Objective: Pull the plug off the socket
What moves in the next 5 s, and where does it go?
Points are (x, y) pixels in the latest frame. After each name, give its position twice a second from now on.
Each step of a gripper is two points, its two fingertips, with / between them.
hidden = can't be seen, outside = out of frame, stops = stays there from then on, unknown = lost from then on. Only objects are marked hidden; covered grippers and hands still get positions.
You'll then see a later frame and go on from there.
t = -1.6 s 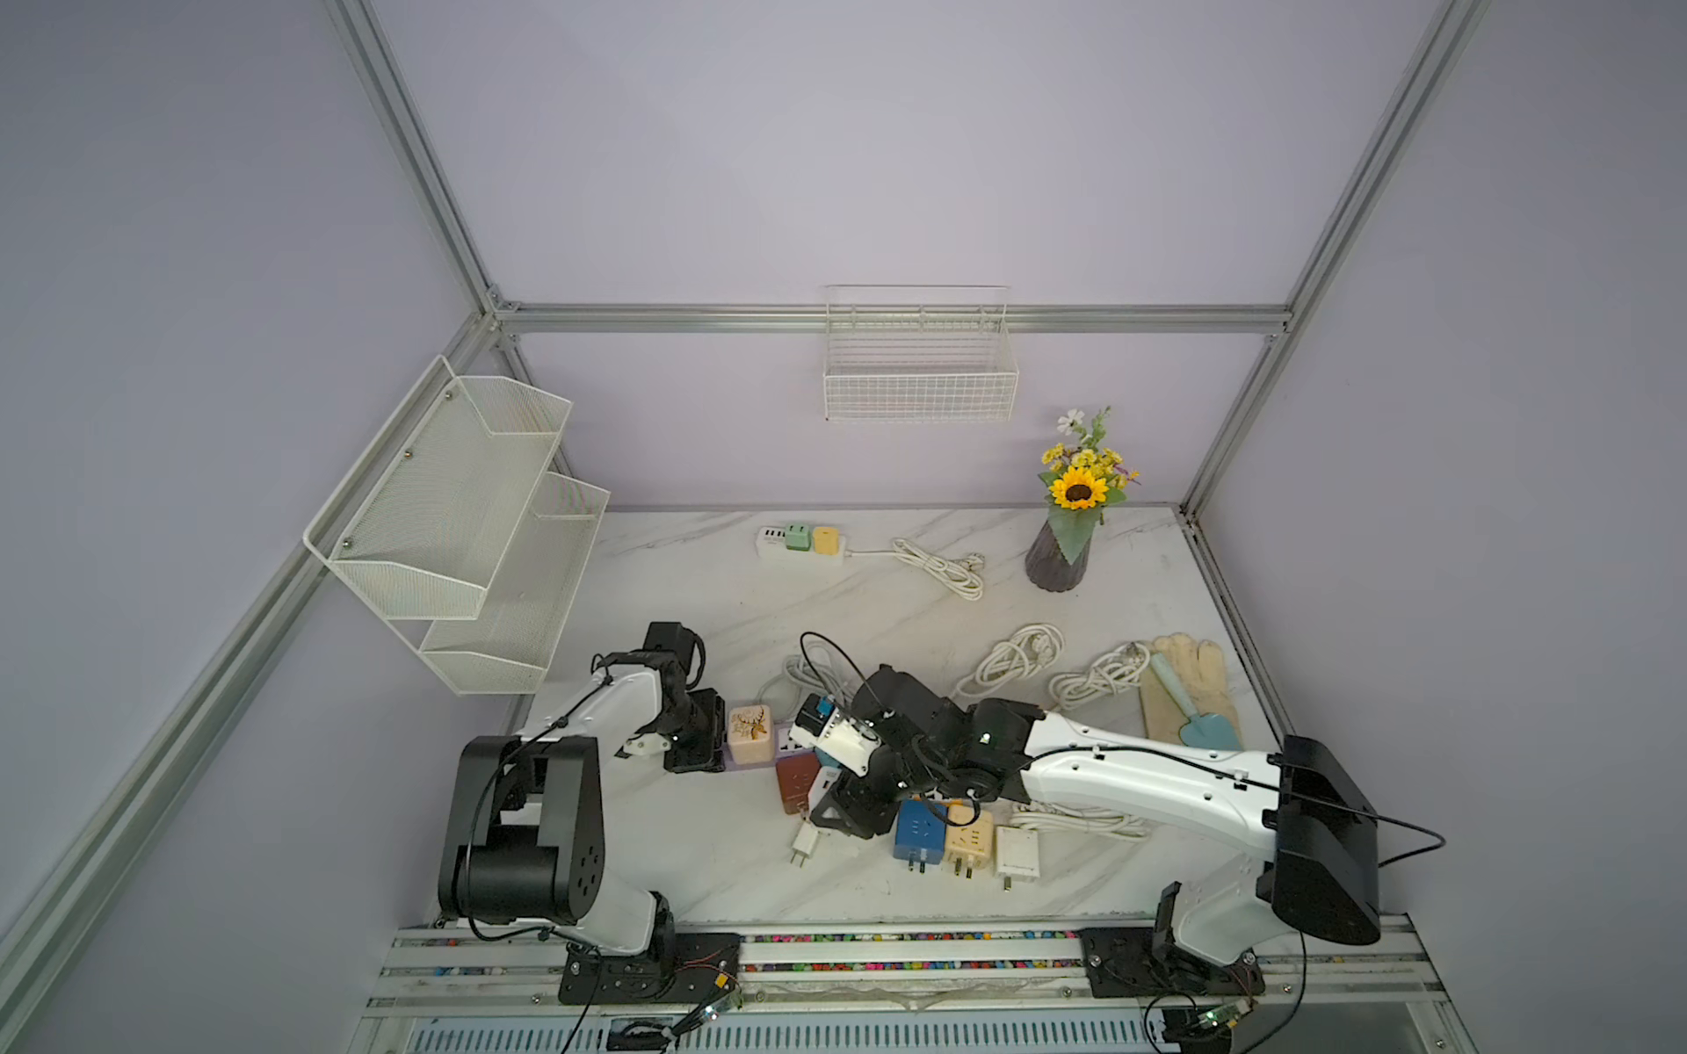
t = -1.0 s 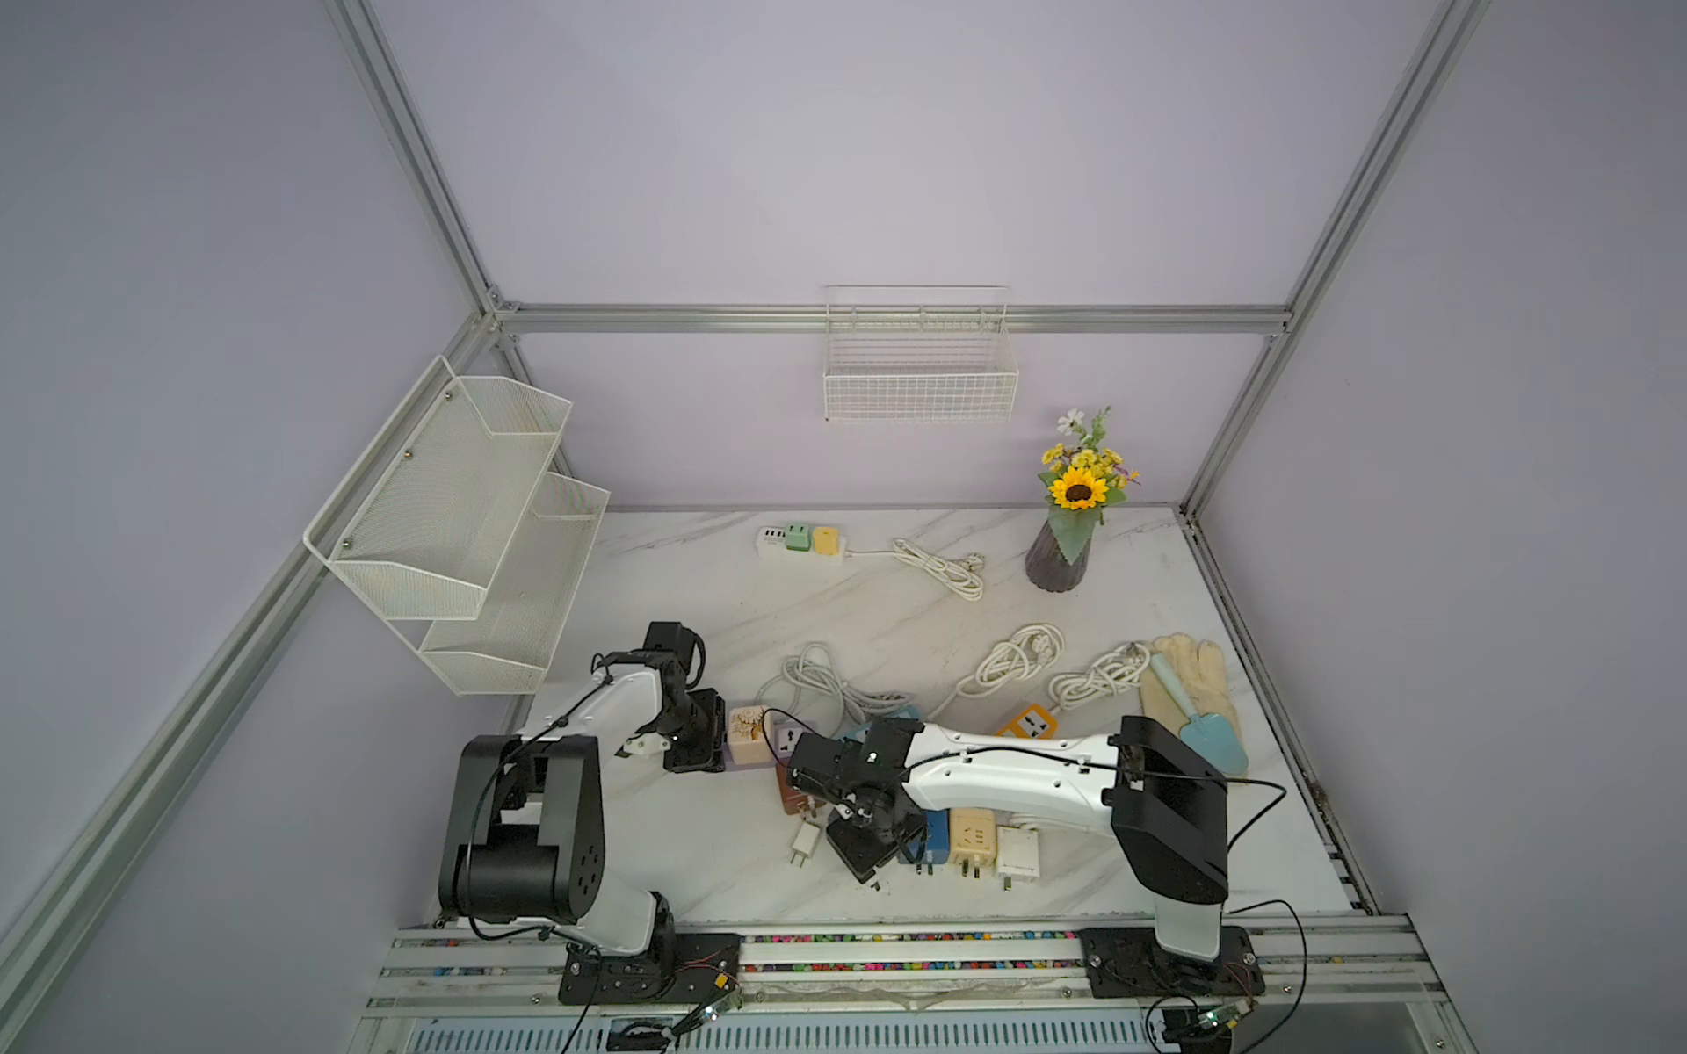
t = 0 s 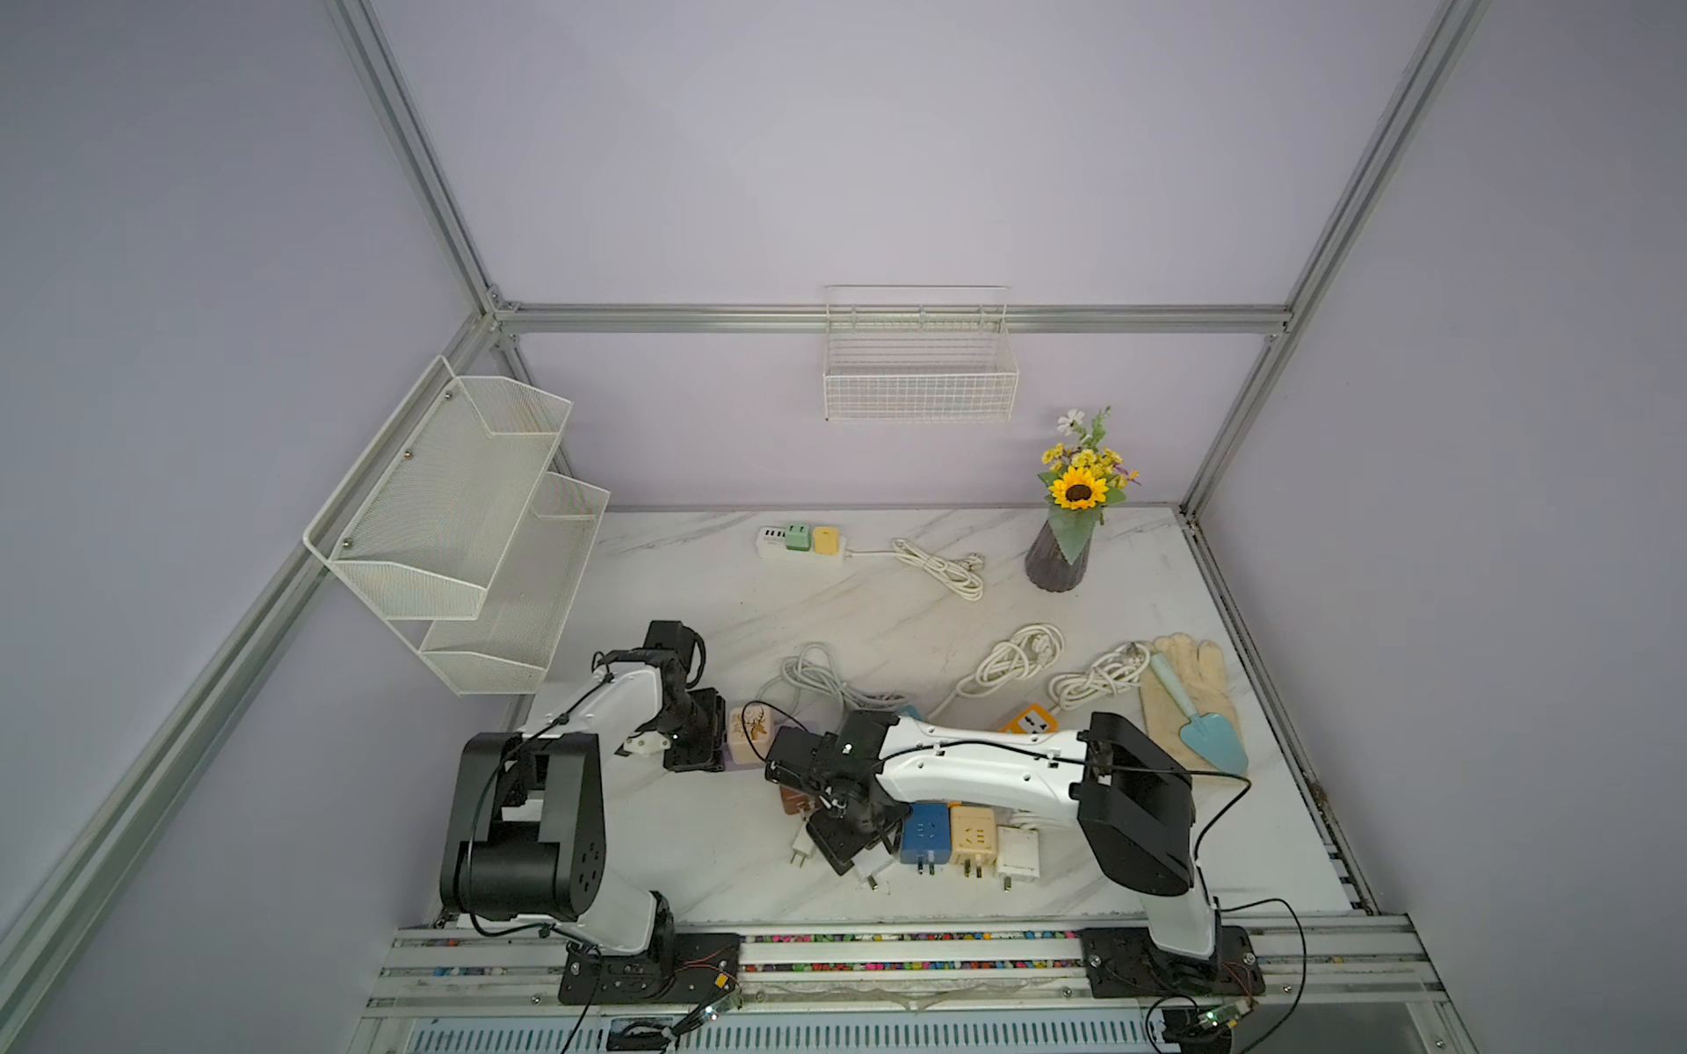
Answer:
pink cube adapter: (751, 733) (751, 733) (751, 733) (750, 732) (749, 730) (751, 730) (754, 732) (751, 721) (743, 685) (749, 764) (762, 821)
robot's right gripper: (840, 855)/(879, 822) (786, 769)/(810, 726) (748, 750)/(757, 705) (745, 756)/(753, 717) (743, 755)/(750, 719) (743, 754)/(751, 718) (751, 756)/(758, 718) (751, 757)/(757, 718) (734, 710)/(742, 669) (744, 796)/(755, 752) (727, 831)/(760, 806)

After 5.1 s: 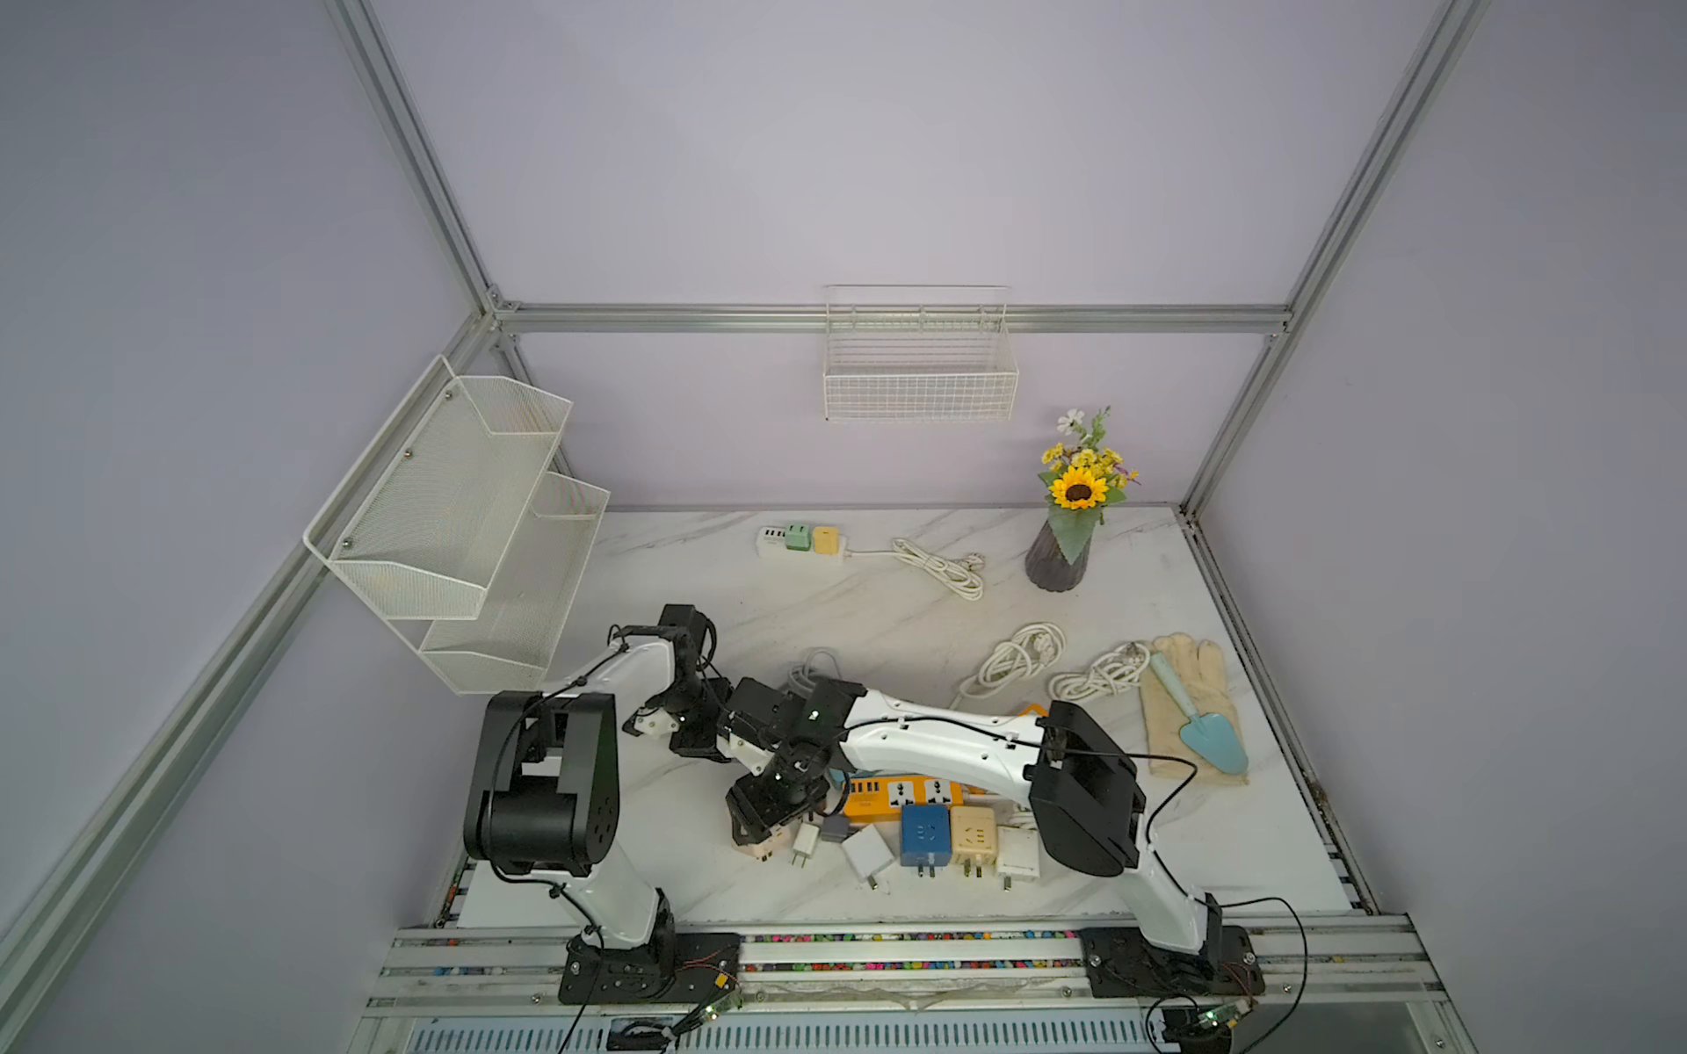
purple power strip: hidden hidden hidden hidden (757, 734) (753, 733) (750, 731) (776, 721) (845, 697) (886, 680) (886, 680)
robot's left gripper: (725, 759)/(730, 728) (722, 756)/(728, 726) (722, 755)/(727, 724) (722, 755)/(727, 724) (720, 757)/(726, 725) (709, 754)/(712, 723) (701, 758)/(708, 702) (693, 723)/(707, 665) (699, 722)/(715, 665) (703, 719)/(720, 663) (708, 679)/(735, 623)
robot's right gripper: (738, 840)/(773, 818) (743, 843)/(783, 825) (735, 836)/(779, 819) (727, 828)/(776, 812) (765, 701)/(813, 690) (840, 609)/(877, 603) (823, 686)/(861, 672) (848, 686)/(861, 680) (933, 631)/(946, 626) (964, 633)/(994, 630) (915, 580)/(949, 569)

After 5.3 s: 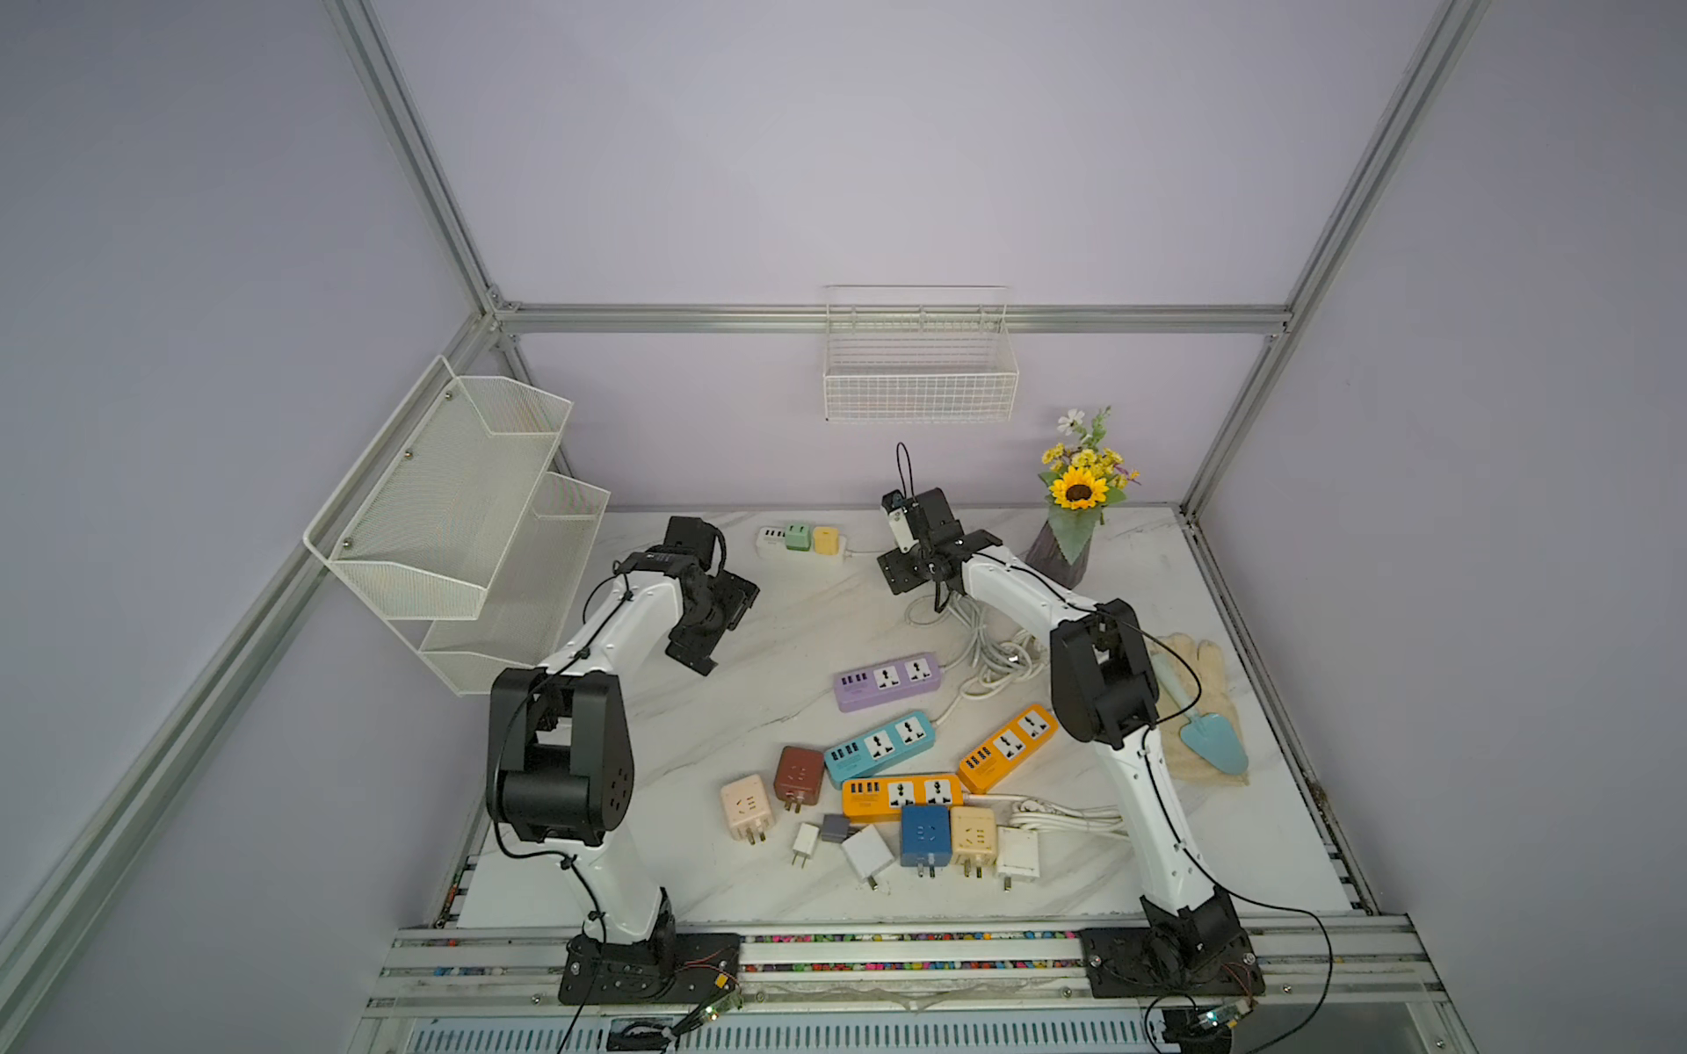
white power strip: (801, 543) (796, 540) (793, 540) (793, 540) (793, 540) (789, 539) (783, 538) (743, 542) (740, 576) (758, 642) (761, 646)
yellow plug: (825, 540) (820, 538) (817, 538) (817, 538) (816, 537) (813, 535) (806, 533) (760, 544) (737, 574) (758, 652) (767, 667)
green plug: (799, 538) (793, 535) (788, 535) (788, 535) (787, 535) (784, 533) (777, 532) (735, 531) (727, 558) (746, 627) (746, 648)
robot's left gripper: (717, 659)/(749, 605) (727, 659)/(763, 607) (717, 674)/(753, 622) (698, 673)/(733, 619) (700, 678)/(733, 624) (701, 675)/(735, 621) (703, 675)/(736, 621) (700, 682)/(733, 628) (670, 679)/(698, 619) (680, 672)/(707, 613) (707, 664)/(739, 613)
robot's right gripper: (885, 570)/(920, 551) (893, 563)/(907, 554) (854, 573)/(855, 573) (856, 582)/(890, 553) (878, 553)/(915, 528) (898, 570)/(921, 556) (891, 563)/(900, 554) (839, 576)/(847, 566) (801, 614)/(810, 603) (851, 700)/(859, 686) (867, 691)/(876, 678)

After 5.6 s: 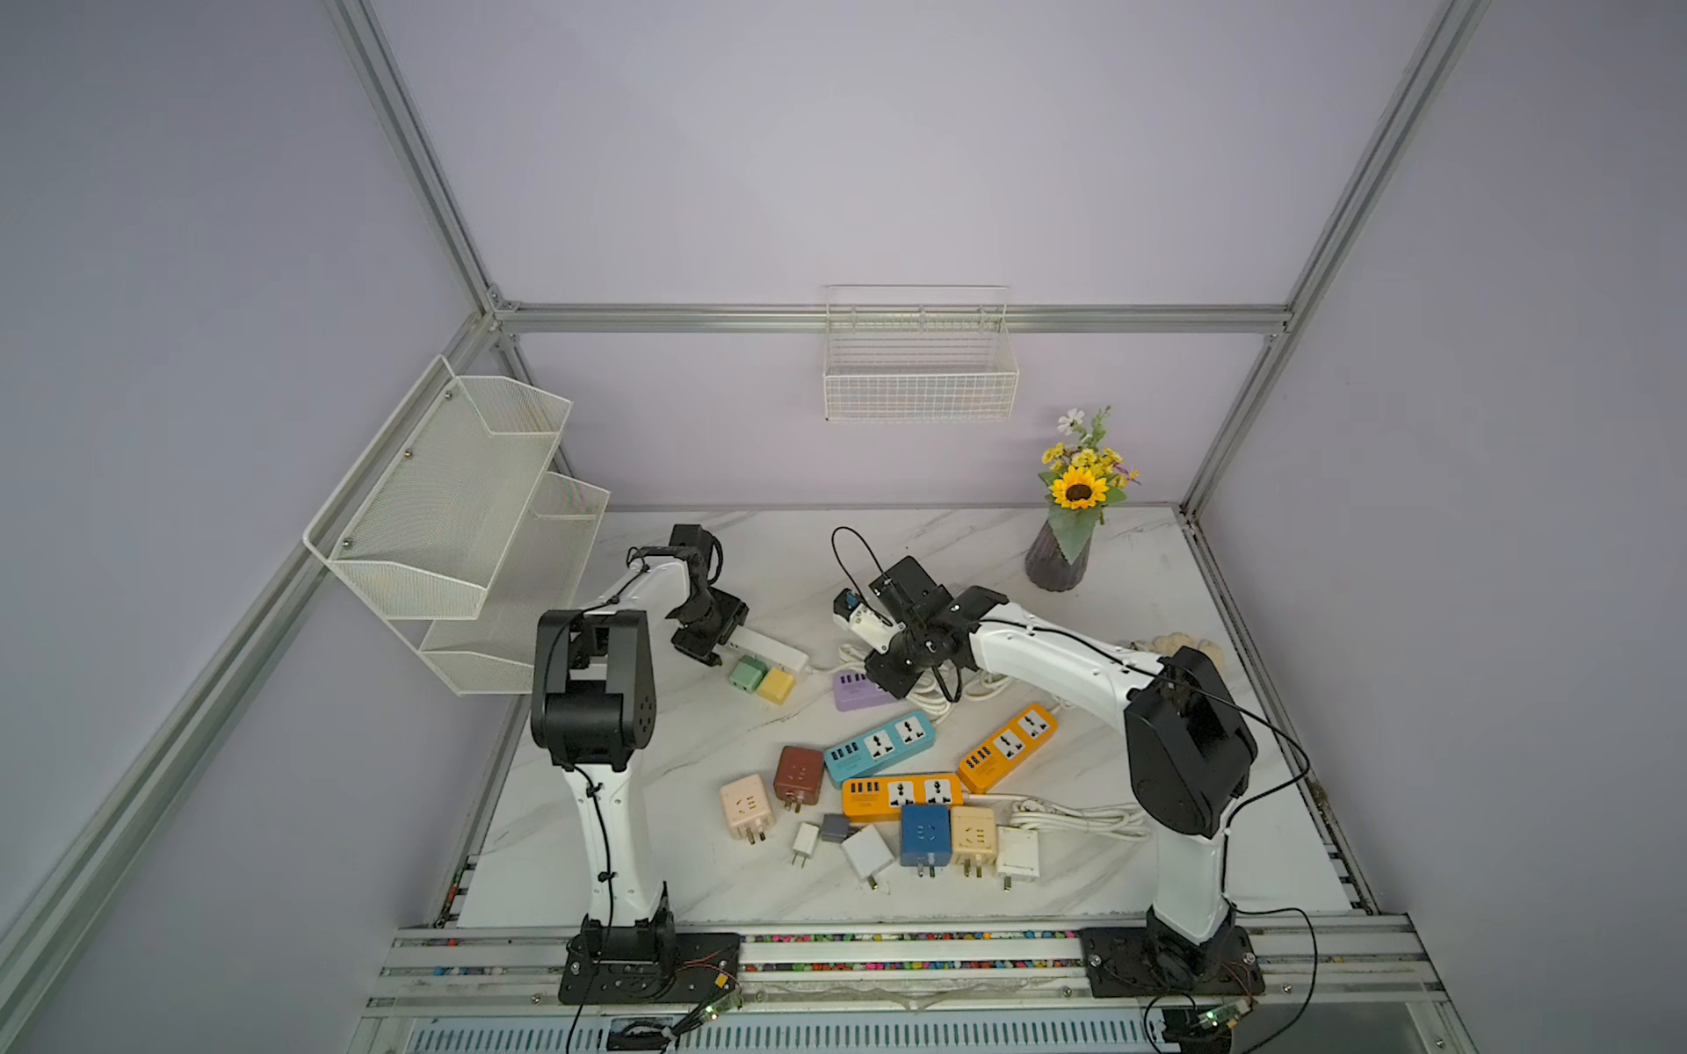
white power strip: (764, 651) (762, 655) (752, 645) (756, 635) (756, 632) (756, 632) (757, 632) (761, 633) (767, 632) (756, 611) (756, 612)
yellow plug: (778, 685) (782, 687) (780, 673) (788, 656) (791, 653) (791, 653) (791, 654) (793, 658) (804, 673) (813, 709) (805, 714)
robot's right gripper: (871, 676)/(881, 664) (877, 629)/(886, 618) (852, 611)/(876, 595) (842, 617)/(868, 618) (800, 650)/(821, 658) (788, 646)/(805, 654) (784, 655)/(796, 661) (790, 662)/(801, 668) (801, 668)/(813, 673) (811, 711)/(824, 715) (788, 724)/(802, 727)

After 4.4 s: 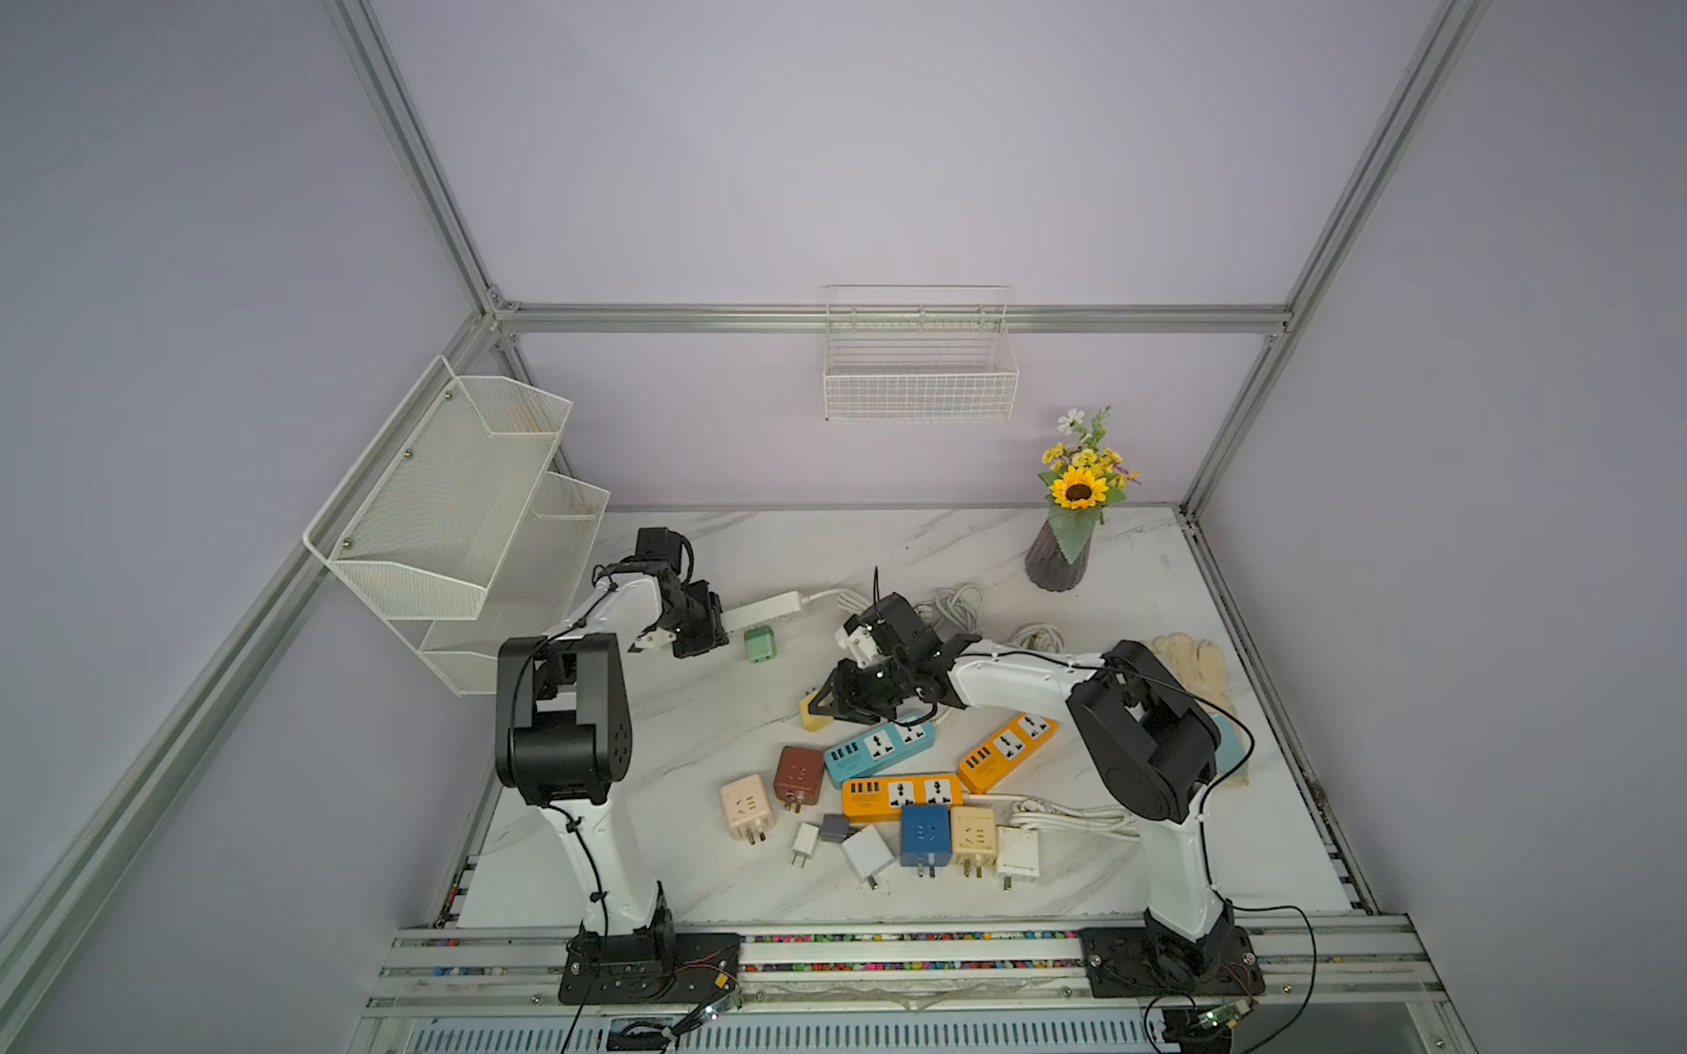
white power strip: (756, 611) (756, 612) (756, 613) (756, 614) (756, 616) (761, 619) (762, 615) (770, 618) (785, 626) (792, 625) (778, 602)
green plug: (759, 643) (759, 644) (759, 645) (759, 646) (759, 648) (765, 650) (767, 647) (775, 650) (790, 657) (800, 659) (803, 682)
robot's left gripper: (727, 640)/(724, 623) (727, 638)/(724, 621) (727, 639)/(724, 622) (727, 640)/(724, 623) (727, 644)/(724, 627) (732, 648)/(730, 631) (735, 644)/(732, 627) (736, 644)/(733, 628) (757, 656)/(755, 639) (764, 654)/(762, 637) (744, 620)/(740, 603)
robot's right gripper: (812, 709)/(825, 713) (790, 714)/(804, 718) (782, 726)/(796, 729) (781, 725)/(803, 730) (776, 692)/(805, 695) (755, 659)/(781, 662) (761, 650)/(774, 653) (765, 653)/(778, 655) (789, 666)/(802, 669) (795, 666)/(808, 668) (796, 710)/(810, 712)

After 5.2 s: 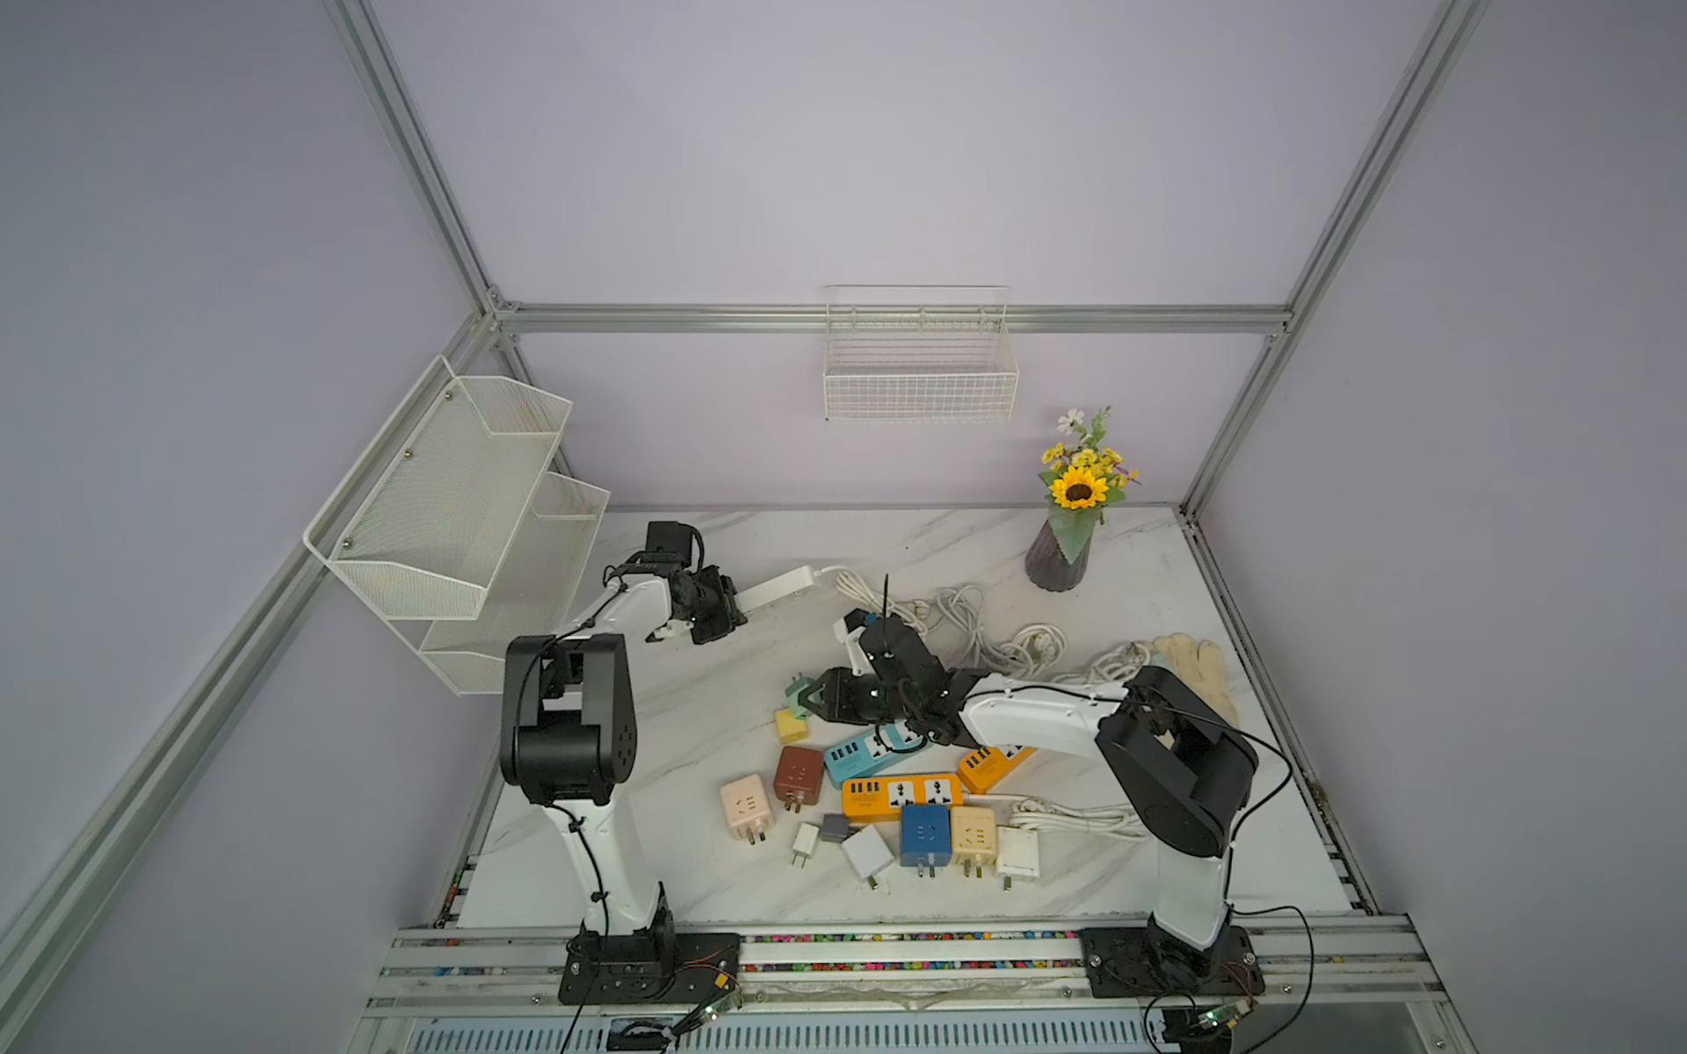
white power strip: (770, 590) (772, 593) (772, 617) (775, 632) (771, 662) (766, 670) (764, 671) (763, 671) (762, 669) stops
green plug: (804, 693) (825, 719) stops
robot's left gripper: (744, 618)/(740, 601) (745, 623)/(741, 606) (744, 649)/(740, 633) (742, 662)/(740, 646) (736, 689)/(737, 674) (729, 694)/(730, 680) (727, 693)/(729, 680) (723, 690)/(726, 676) (720, 688)/(723, 675) (717, 684)/(732, 637) (700, 645)/(725, 592)
robot's right gripper: (801, 700)/(814, 702) (822, 725)/(836, 727) (811, 719)/(839, 721) (852, 651)/(882, 635) (854, 670)/(869, 633) (839, 658)/(842, 621) (825, 666)/(824, 643) (816, 669)/(815, 654) (815, 659)/(814, 654) (810, 670)/(810, 664) (808, 679)/(809, 675)

